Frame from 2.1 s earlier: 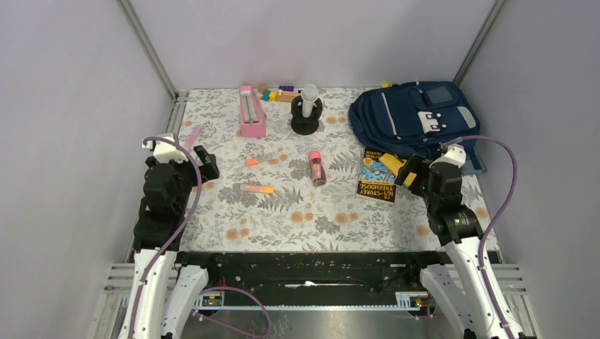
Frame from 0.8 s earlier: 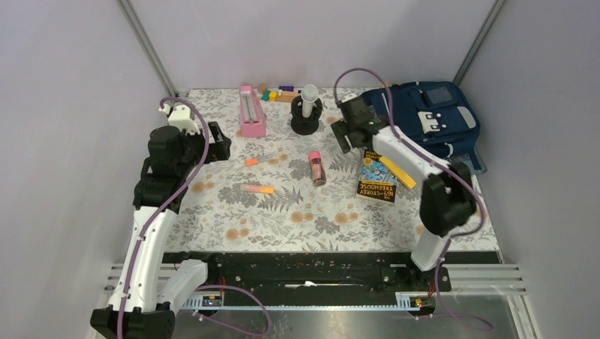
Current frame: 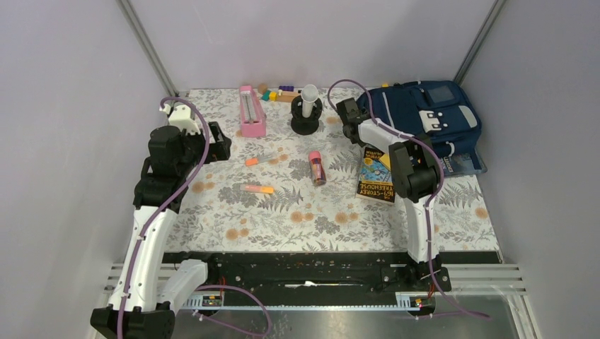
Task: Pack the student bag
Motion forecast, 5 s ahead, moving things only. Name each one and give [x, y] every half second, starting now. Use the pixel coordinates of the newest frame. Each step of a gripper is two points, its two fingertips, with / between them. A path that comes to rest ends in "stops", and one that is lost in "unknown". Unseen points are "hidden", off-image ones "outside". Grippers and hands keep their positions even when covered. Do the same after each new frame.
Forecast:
navy blue backpack: [418, 119] [423, 120] [418, 131] [407, 141] [395, 150] [395, 151] [394, 151] [393, 152] [390, 151] [379, 150] [376, 152]
pink-capped pencil tube: [317, 168] [317, 168] [317, 168] [317, 168] [317, 168] [317, 168] [317, 168] [317, 168] [315, 168] [306, 169] [302, 169]
dark blue book: [461, 157] [461, 157] [463, 163] [461, 167] stops
robot's left gripper: [200, 142]/[229, 140] [200, 142]/[229, 140] [201, 142]/[230, 140] [208, 143]/[236, 142] [213, 143]/[241, 144] [213, 143]/[241, 144] [213, 143]/[241, 144] [214, 143]/[242, 144] [216, 144]/[244, 145] [239, 148]/[265, 155] [293, 170]/[314, 186]
robot's right gripper: [373, 139]/[382, 130] [382, 126]/[382, 126] [394, 135]/[394, 135] [362, 177]/[386, 169] [382, 195]/[409, 200] [385, 202]/[401, 210] [385, 203]/[393, 208] [387, 205]/[387, 205] [381, 204]/[381, 204] [356, 197]/[356, 197] [353, 195]/[374, 201]

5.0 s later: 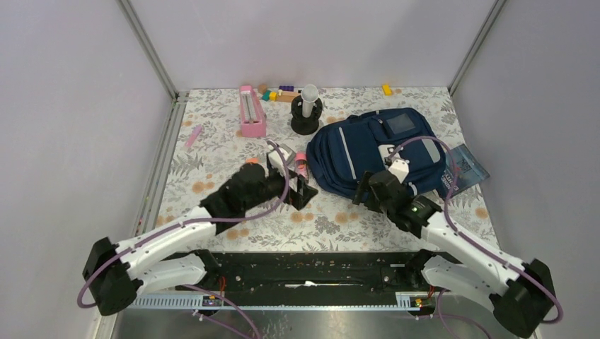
robot's left gripper: [296, 173]/[317, 190] [332, 194]/[353, 210] [338, 192]/[360, 207] [334, 195]/[356, 206] [342, 196]/[359, 202] [352, 202]/[363, 208] [362, 201]/[369, 205] [364, 200]/[365, 200] [356, 197]/[357, 198] [340, 192]/[341, 192] [324, 187]/[325, 187]
robot's right gripper: [355, 194]/[377, 200] [390, 187]/[410, 205] [392, 188]/[403, 201] [397, 186]/[397, 186] [397, 184]/[397, 184] [398, 183]/[398, 183] [398, 183]/[398, 183] [399, 183]/[399, 183] [399, 183]/[399, 183] [401, 184]/[401, 184] [408, 183]/[408, 183]

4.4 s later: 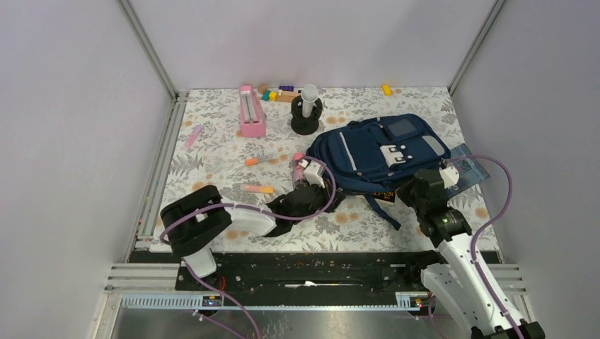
navy blue backpack: [378, 154] [379, 155] [379, 157] [379, 158] [381, 158] [382, 159] [382, 160] [382, 161] stops
robot's left gripper: [344, 193]/[345, 194] [325, 187]/[326, 187] [337, 192]/[338, 193] [354, 201]/[354, 202] [361, 203]/[362, 203] [363, 204]/[364, 205] [362, 207]/[363, 207] [358, 208]/[359, 209] [351, 202]/[352, 203] [335, 188]/[336, 188] [332, 196]/[333, 196]
robot's right gripper: [400, 183]/[400, 183] [406, 184]/[406, 184] [418, 172]/[418, 172] [413, 159]/[435, 176] [389, 188]/[403, 203] [366, 189]/[378, 204] [368, 190]/[375, 200] [373, 196]/[373, 196] [378, 195]/[378, 195] [391, 196]/[391, 196] [391, 197]/[391, 197]

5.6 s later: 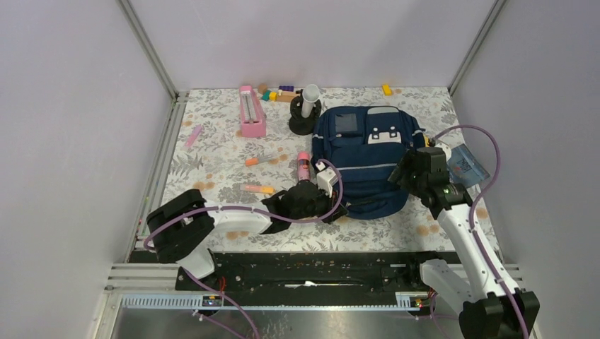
pink-capped pencil tube: [304, 169] [306, 169] [308, 169] [308, 169] [311, 169] [312, 169] stops
robot's left gripper: [348, 211]/[348, 211] [354, 207]/[354, 207] [355, 206]/[355, 206] [355, 207]/[356, 207] [357, 208]/[358, 208] [356, 207]/[357, 207] [350, 204]/[350, 204] [340, 197]/[340, 198] [330, 190]/[330, 190] [328, 183]/[328, 183] [325, 176]/[325, 177]
robot's right gripper: [391, 174]/[410, 184] [384, 187]/[403, 202] [370, 197]/[386, 213] [368, 195]/[381, 212] [377, 201]/[377, 201] [386, 199]/[386, 199] [394, 201]/[394, 201] [399, 201]/[399, 201] [401, 202]/[401, 202] stops

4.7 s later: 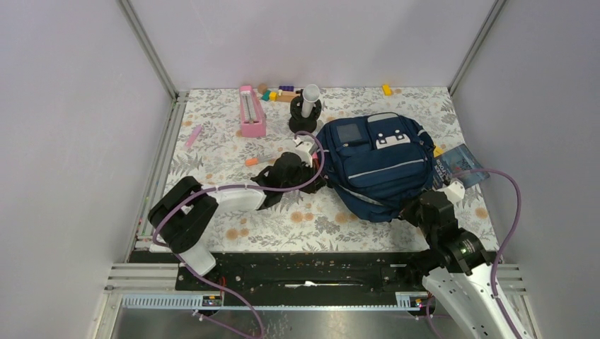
robot's left gripper: [325, 182]/[325, 182] [323, 173]/[324, 173] [322, 168]/[322, 168] [323, 165]/[323, 165] [302, 155]/[319, 162] [311, 160]/[327, 174] [307, 173]/[325, 185] [301, 155]/[321, 171] [293, 158]/[313, 176] [290, 161]/[311, 180] [290, 161]/[310, 180]
robot's right gripper: [403, 201]/[403, 201] [404, 201]/[404, 201] [404, 202]/[404, 202] [403, 201]/[403, 201] [391, 205]/[391, 205] [386, 190]/[408, 204] [399, 195]/[412, 205] [397, 199]/[408, 207] [423, 184]/[438, 200] [442, 178]/[454, 203] [437, 184]/[443, 208]

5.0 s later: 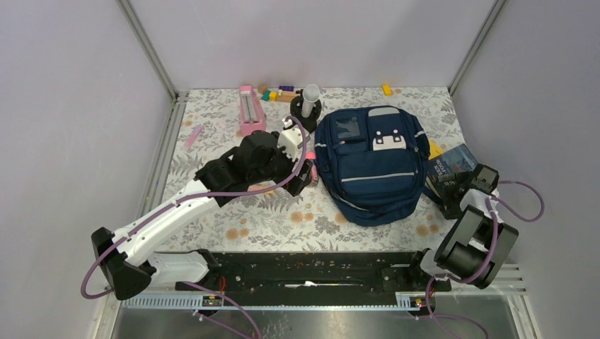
navy blue backpack: [372, 165] [371, 164] [371, 163] [370, 163] [369, 163] [367, 162] [359, 163] [354, 164] [351, 162] [346, 161] [345, 161]
pink-capped pencil tube: [312, 169] [312, 169] [312, 169] [311, 169] hidden hidden hidden [271, 171] [268, 171] [277, 171] [277, 171]
robot's left gripper: [290, 161]/[310, 180] [288, 160]/[309, 179] [286, 159]/[308, 177] [290, 162]/[310, 181] [300, 169]/[318, 188] [320, 174]/[337, 192] [348, 186]/[362, 206] [351, 198]/[361, 218] [345, 205]/[346, 205] [334, 199]/[335, 199] [333, 199]/[334, 200]
robot's right gripper: [437, 183]/[442, 208] [440, 181]/[440, 190] [446, 177]/[446, 177] [441, 189]/[443, 199] [441, 166]/[457, 187] [424, 169]/[445, 182] [397, 177]/[418, 188] [415, 173]/[441, 183] [429, 178]/[455, 180] [431, 185]/[454, 179] [436, 180]/[456, 171]

